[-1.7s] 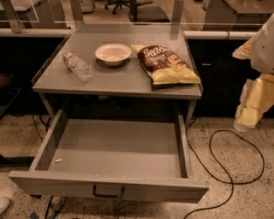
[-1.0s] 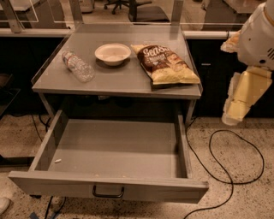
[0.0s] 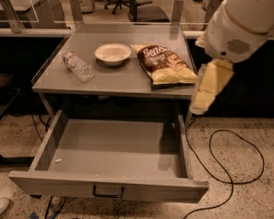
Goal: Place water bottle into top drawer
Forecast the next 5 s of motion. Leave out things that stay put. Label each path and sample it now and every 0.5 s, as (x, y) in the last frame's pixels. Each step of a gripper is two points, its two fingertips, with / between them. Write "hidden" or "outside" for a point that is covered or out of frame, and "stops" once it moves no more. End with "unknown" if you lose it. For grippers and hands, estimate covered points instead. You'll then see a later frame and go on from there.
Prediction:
robot gripper: (197, 112)/(197, 44) (177, 104)/(183, 40) (157, 86)/(167, 30) (136, 66)/(150, 17) (122, 59)/(135, 12) (108, 58)/(121, 12) (95, 60)/(109, 16) (83, 63)/(99, 21) (67, 70)/(88, 29) (61, 71)/(89, 36) (56, 68)/(91, 41)

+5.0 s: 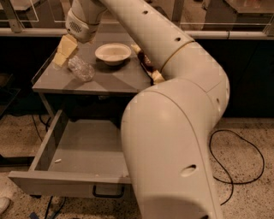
robot gripper: (56, 68)/(91, 41) (58, 59)/(96, 38) (57, 58)/(96, 39) (54, 61)/(93, 41) (51, 63)/(90, 44) (51, 65)/(89, 46) (54, 67)/(90, 48) (54, 68)/(90, 50) (58, 70)/(84, 54) (64, 70)/(79, 59) (66, 70)/(76, 60)

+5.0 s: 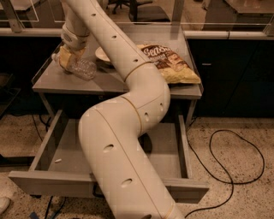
clear plastic water bottle: (75, 66) (73, 55) (70, 45) (72, 28) (75, 18) (79, 15) (89, 15) (96, 19) (97, 26) (98, 34) (98, 49)
robot gripper: (66, 70)/(76, 60) (64, 59)/(74, 50) (62, 49)/(72, 41) (61, 28)/(72, 21) (62, 14)/(74, 7) (65, 10)/(78, 3) (74, 8)/(87, 2) (81, 13)/(95, 6) (82, 20)/(96, 12) (82, 30)/(98, 22) (83, 47)/(99, 39)

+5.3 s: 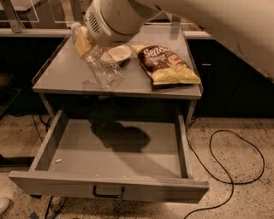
clear plastic water bottle: (98, 60) (98, 68) (96, 92) (92, 102) (88, 112) (86, 121) (87, 125) (82, 145) (83, 149) (86, 147) (87, 148)
robot gripper: (83, 58)/(99, 49) (82, 66)/(98, 57) (80, 89)/(97, 80) (76, 99)/(94, 91) (73, 109)/(90, 102) (72, 117)/(89, 111) (75, 121)/(92, 117) (68, 139)/(87, 134) (69, 142)/(89, 137) (73, 138)/(93, 135) (74, 139)/(94, 136)

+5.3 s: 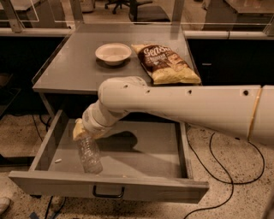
clear plastic water bottle: (88, 148) (92, 151) (95, 154) (93, 147) (89, 145) (88, 146) (89, 147) (89, 150) (88, 152) stops
robot gripper: (75, 140)/(95, 137) (80, 144)/(99, 142) (84, 149)/(102, 147) (82, 138)/(100, 136) (78, 138)/(96, 136) (78, 139)/(96, 138) (78, 141)/(96, 140) (79, 144)/(97, 143) (79, 147)/(96, 147) (79, 149)/(96, 149) (78, 149)/(96, 149)

